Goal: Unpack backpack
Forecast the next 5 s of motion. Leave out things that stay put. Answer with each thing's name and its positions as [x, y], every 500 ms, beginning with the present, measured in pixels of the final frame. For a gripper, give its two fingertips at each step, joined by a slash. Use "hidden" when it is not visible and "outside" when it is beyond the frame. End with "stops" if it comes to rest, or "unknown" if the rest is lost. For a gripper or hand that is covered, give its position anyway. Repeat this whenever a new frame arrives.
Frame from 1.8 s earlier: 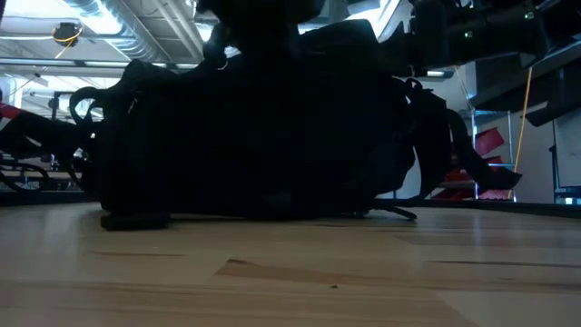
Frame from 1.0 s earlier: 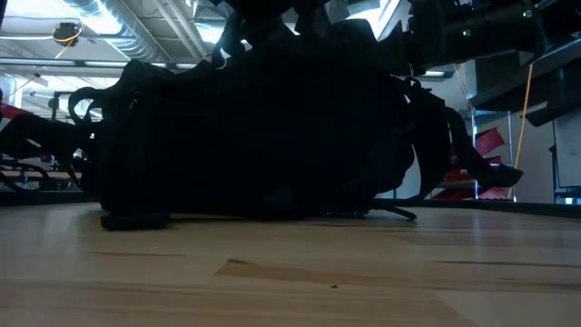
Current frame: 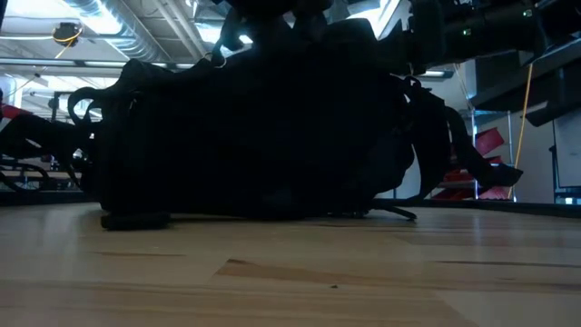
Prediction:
robot's left gripper: [310, 52]/[330, 47] [309, 50]/[329, 46] [317, 44]/[330, 41] [321, 45]/[324, 44] [314, 57]/[314, 57] [302, 54]/[302, 54] [257, 43]/[258, 43] [300, 72]/[304, 71] [279, 60]/[307, 52] [284, 51]/[313, 37] [298, 58]/[326, 44]

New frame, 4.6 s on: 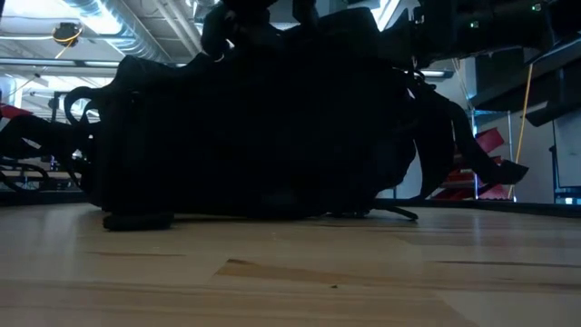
black backpack: [255, 126] [249, 130] [243, 133] [238, 136] [237, 130] [241, 122] [244, 118] stops
robot's left gripper: [290, 49]/[318, 34] [298, 55]/[325, 42] [314, 47]/[314, 47] [314, 41]/[314, 41] [279, 58]/[282, 57] [258, 67]/[284, 59] [274, 37]/[300, 30] [278, 18]/[304, 7] [276, 14]/[298, 6] [290, 17]/[291, 17] [281, 13]/[281, 13]
robot's right gripper: [347, 49]/[347, 49] [347, 49]/[347, 49] [336, 32]/[335, 43] [312, 48]/[321, 61] [316, 35]/[316, 35] [321, 15]/[321, 15] [324, 3]/[324, 3] stops

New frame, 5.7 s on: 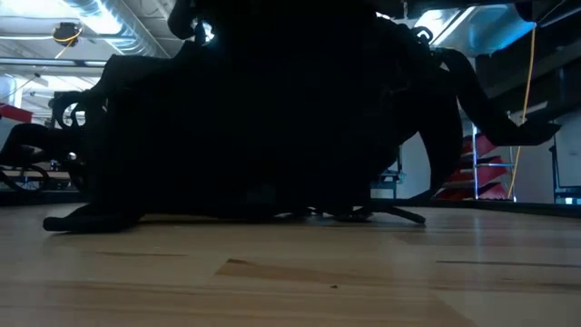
robot's left gripper: [275, 42]/[275, 42] [278, 44]/[286, 41] [265, 23]/[284, 10] [273, 17]/[288, 3] [288, 2]/outside outside outside outside outside [262, 1]/[261, 4] [283, 79]/[283, 79]
robot's right gripper: outside outside outside outside outside outside outside [332, 2]/[332, 2] [332, 7]/[332, 7] [332, 12]/[332, 12] outside

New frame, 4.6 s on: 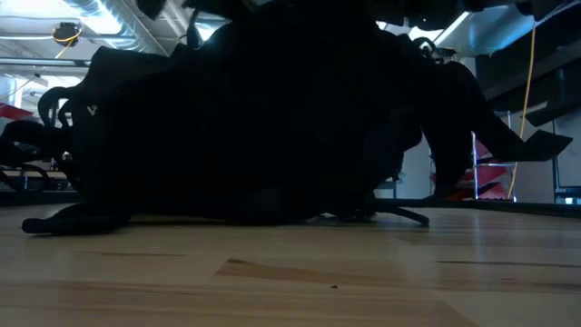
black backpack: [252, 115] [262, 111] [275, 110] [281, 110] stops
robot's left gripper: [259, 18]/[259, 20] [293, 71]/[293, 71] [261, 78]/[261, 78] [266, 8]/[266, 8] [283, 16]/outside [266, 8]/outside [275, 24]/outside [276, 5]/outside [280, 5]/outside [295, 14]/[295, 14] outside
robot's right gripper: [330, 5]/[330, 5] outside outside outside outside outside outside outside outside outside outside

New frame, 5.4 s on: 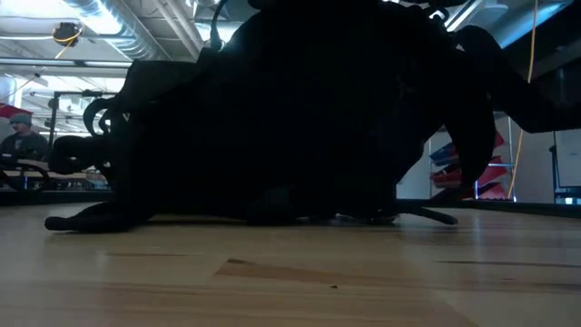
black backpack: [281, 110] [283, 113] [269, 134] [264, 142] [272, 166] [314, 174] stops
robot's left gripper: outside outside outside [257, 106]/[257, 106] [249, 136]/[249, 136] [235, 126]/[235, 126] [262, 71]/[262, 71] [316, 161]/[316, 161] [256, 152]/[256, 152] [320, 112]/[320, 112] [344, 129]/[344, 129]
robot's right gripper: outside [347, 6]/outside [365, 13]/outside [381, 102]/[376, 85] [375, 162]/[369, 149] [436, 64]/[374, 97] [363, 77]/[355, 62] [401, 167]/[386, 159] [395, 74]/[375, 77] [369, 137]/[360, 135] [363, 159]/[354, 155]

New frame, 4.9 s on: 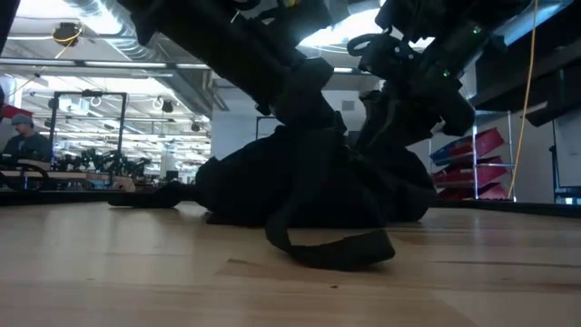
black backpack: [312, 174] [315, 177] [318, 179] [325, 181] [324, 185] [321, 185] [318, 184] [318, 183] [319, 182] [321, 181] [305, 179]
robot's left gripper: [342, 128]/[342, 128] [353, 136]/[353, 136] [369, 157]/[369, 157] [377, 163]/[377, 163] [364, 198]/[364, 198] [367, 190]/[368, 190] [331, 132]/[347, 144] [313, 191]/[342, 195] [325, 197]/[357, 201] [343, 178]/[376, 180] [321, 65]/[357, 71]
robot's right gripper: [363, 158]/[353, 154] [358, 156]/[357, 155] [366, 143]/[366, 143] [365, 128]/[365, 128] [367, 136]/[367, 136] [365, 137]/[365, 137] [367, 137]/[367, 137] [368, 137]/[367, 137] [354, 144]/[354, 144] [347, 143]/[347, 143] [348, 131]/[348, 131]

